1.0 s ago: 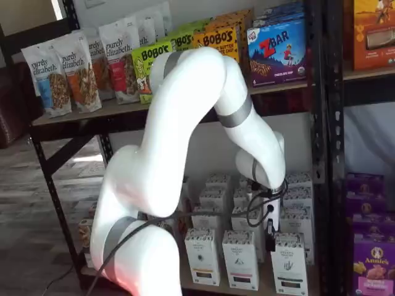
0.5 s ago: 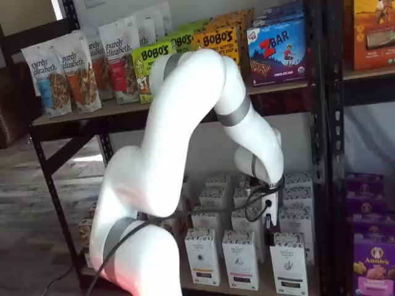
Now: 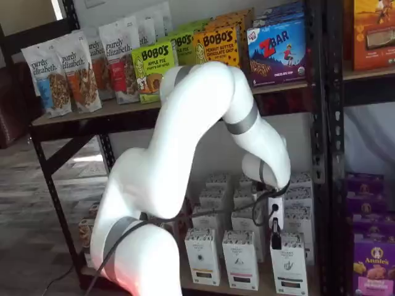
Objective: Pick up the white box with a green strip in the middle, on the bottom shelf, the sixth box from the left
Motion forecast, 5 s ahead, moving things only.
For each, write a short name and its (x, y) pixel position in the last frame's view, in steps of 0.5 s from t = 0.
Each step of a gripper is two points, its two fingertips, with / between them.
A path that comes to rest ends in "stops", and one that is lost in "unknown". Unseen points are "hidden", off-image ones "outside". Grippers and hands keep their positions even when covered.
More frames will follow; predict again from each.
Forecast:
white box with green strip: (289, 263) (289, 263) (289, 263) (289, 263) (289, 263) (289, 264) (289, 265) (283, 265) (276, 266) (267, 265) (261, 259)
gripper: (277, 245)/(277, 224) (281, 247)/(281, 227) (283, 249)/(283, 230) (285, 254)/(285, 235) (284, 255)/(285, 237) (285, 254)/(285, 238) (283, 254)/(283, 241) (283, 255)/(283, 242) (272, 256)/(273, 242) (259, 254)/(260, 239) (252, 249)/(254, 234)

